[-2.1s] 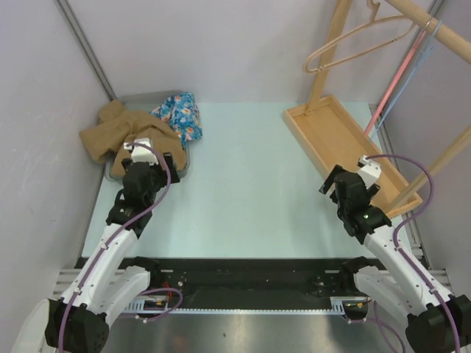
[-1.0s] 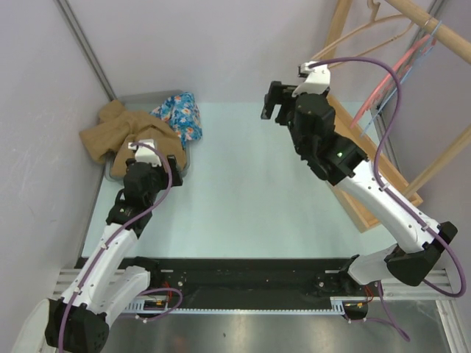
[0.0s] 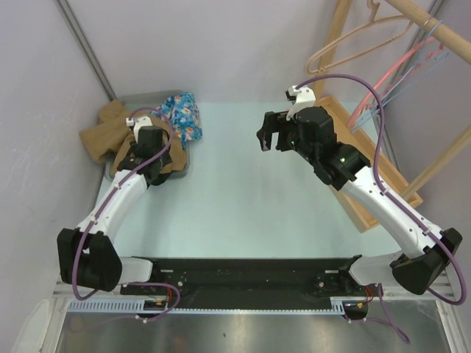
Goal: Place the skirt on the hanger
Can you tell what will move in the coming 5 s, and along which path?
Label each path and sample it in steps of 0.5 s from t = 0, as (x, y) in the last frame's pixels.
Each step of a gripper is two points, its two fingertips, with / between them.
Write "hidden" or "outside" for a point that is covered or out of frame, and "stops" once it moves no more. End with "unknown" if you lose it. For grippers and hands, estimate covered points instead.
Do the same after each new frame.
brown skirt with white lining: (132, 138) (132, 137) (132, 125) (129, 97) (146, 118) (200, 221) (211, 232) (211, 232) (212, 229) (216, 217) (222, 211)
robot's left gripper: (149, 161)/(162, 156) (155, 153)/(155, 153) (151, 97)/(151, 97) (118, 18)/(118, 18) (94, 4)/(94, 4) (193, 106)/(218, 114) (138, 136)/(165, 127) (127, 155)/(154, 142) (119, 168)/(145, 156) (145, 174)/(170, 167) (203, 193)/(224, 194)
robot's right gripper: (258, 133)/(284, 129) (259, 137)/(283, 132) (262, 143)/(286, 139) (265, 143)/(288, 140) (272, 141)/(296, 139) (302, 127)/(327, 133) (232, 212)/(249, 192) (209, 280)/(211, 255) (202, 269)/(202, 269) (263, 190)/(263, 190) (283, 192)/(283, 192)

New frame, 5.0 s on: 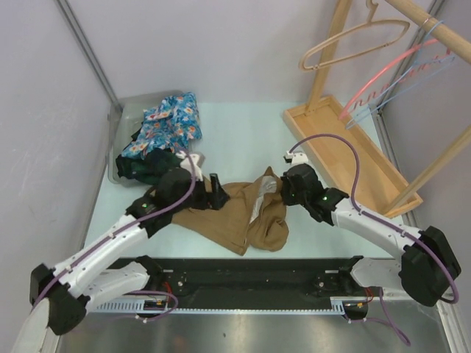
brown skirt with white lining: (222, 211) (222, 211) (222, 211) (221, 211) (219, 210) (219, 210) (221, 206) (238, 176) (240, 184) (239, 219) (239, 219)
robot's left gripper: (208, 194)/(229, 196) (234, 231)/(251, 241) (233, 229)/(248, 236) (235, 236)/(236, 236) (220, 213)/(221, 213) (216, 208)/(216, 208) (208, 201)/(209, 201) (197, 162)/(197, 162) (190, 153)/(190, 153) (216, 222)/(216, 222) (220, 220)/(221, 220)
robot's right gripper: (283, 193)/(283, 193) (281, 197)/(281, 197) (282, 198)/(282, 198) (283, 198)/(283, 198) (282, 198)/(292, 197) (277, 186)/(298, 184) (289, 189)/(290, 189) (297, 137)/(297, 137) (300, 139)/(300, 139) (294, 205)/(294, 205) (277, 197)/(291, 197)

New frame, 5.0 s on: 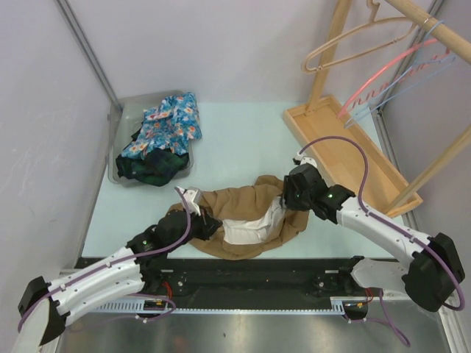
light blue wire hanger: (405, 80) (405, 80) (405, 80) (405, 80) (405, 80) (405, 80) (405, 80) (403, 79) (418, 80) (375, 141) (342, 180)
robot's left gripper: (221, 221)/(221, 221) (203, 213)/(221, 217) (200, 209)/(219, 213) (204, 197)/(225, 201) (209, 195)/(228, 200) (212, 197)/(231, 203) (214, 198)/(234, 204) (215, 199)/(234, 205) (214, 197)/(233, 203) (211, 196)/(231, 202) (221, 210)/(233, 217)
robot's right gripper: (280, 202)/(292, 202) (273, 182)/(292, 180) (277, 145)/(297, 144) (323, 52)/(343, 58) (400, 71)/(410, 77) (389, 87)/(403, 96) (388, 80)/(399, 86) (400, 83)/(400, 83) (418, 81)/(418, 81) (370, 149)/(370, 149) (324, 185)/(324, 185)

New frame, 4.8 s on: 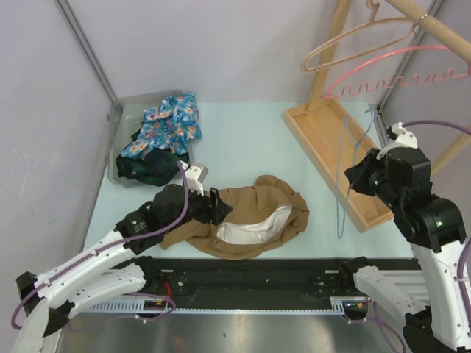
light blue wire hanger: (351, 171) (329, 192) (306, 214) (301, 219) (301, 219) (302, 219) (301, 218) (294, 221) (279, 233) (271, 235) (268, 232)
robot's left gripper: (214, 200)/(231, 206) (225, 226)/(235, 232) (225, 245)/(234, 246) (221, 238)/(230, 238) (222, 236)/(229, 235) (220, 238)/(225, 238) (220, 229)/(220, 229) (213, 211)/(213, 211) (211, 204)/(211, 204) (213, 206)/(213, 206) (210, 217)/(217, 217)
robot's right gripper: (347, 171)/(347, 171) (309, 203)/(309, 203) (311, 222)/(311, 222) (312, 224)/(312, 224) (311, 222)/(311, 222) (311, 222)/(311, 222) (311, 222)/(311, 222) (306, 225)/(306, 225) (294, 241)/(294, 241) (281, 237)/(281, 237) (277, 234)/(277, 234)

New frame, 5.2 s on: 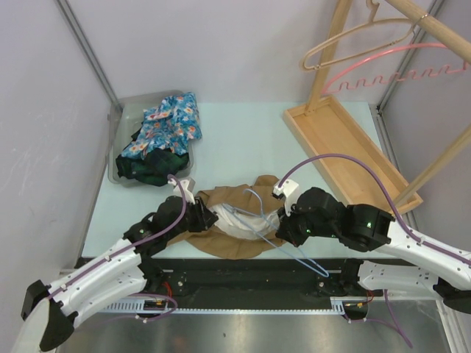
light blue wire hanger: (267, 231) (267, 231) (268, 233) (268, 235) (269, 240) (266, 242) (263, 241) (256, 241) (250, 241) (244, 236) (241, 228)
robot's left gripper: (211, 217)/(217, 217) (217, 225)/(222, 225) (217, 217)/(217, 217) (212, 211)/(212, 211) (210, 211)/(210, 211) (206, 212)/(206, 212) (204, 212)/(204, 212) (199, 214)/(199, 214) (196, 214)/(196, 214) (201, 212)/(201, 212) (202, 206)/(205, 206)
robot's right gripper: (277, 233)/(277, 233) (277, 232)/(277, 232) (278, 232)/(278, 232) (275, 241)/(275, 241) (277, 246)/(277, 246) (275, 248)/(275, 248) (271, 245)/(271, 245) (258, 247)/(258, 247) (251, 249)/(251, 249) (244, 242)/(244, 242) (247, 231)/(247, 231)

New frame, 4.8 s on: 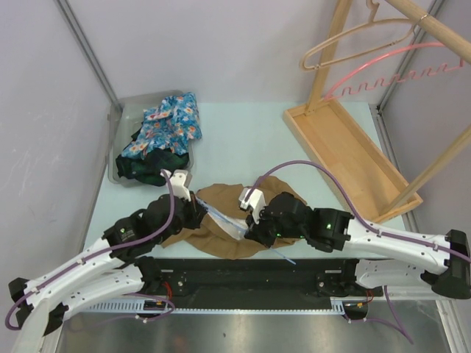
light blue wire hanger: (241, 229) (241, 225) (242, 224) (243, 224) (244, 223) (244, 222) (244, 222) (244, 221) (236, 221) (233, 219) (233, 218)
robot's left gripper: (207, 209)/(207, 209) (178, 201)/(189, 199) (185, 204)/(195, 201) (185, 196)/(194, 194) (191, 188)/(194, 187) (193, 187)/(196, 187) (199, 187)/(199, 187) (201, 187)/(201, 187) (202, 189)/(202, 189) (179, 197)/(188, 195) (173, 202)/(180, 199)
robot's right gripper: (245, 234)/(245, 234) (248, 231)/(248, 231) (249, 230)/(249, 230) (250, 229)/(250, 229) (250, 229)/(250, 229) (250, 227)/(250, 227) (250, 228)/(250, 228) (249, 227)/(249, 227) (242, 226)/(242, 226) (238, 223)/(238, 223) (238, 224)/(238, 224)

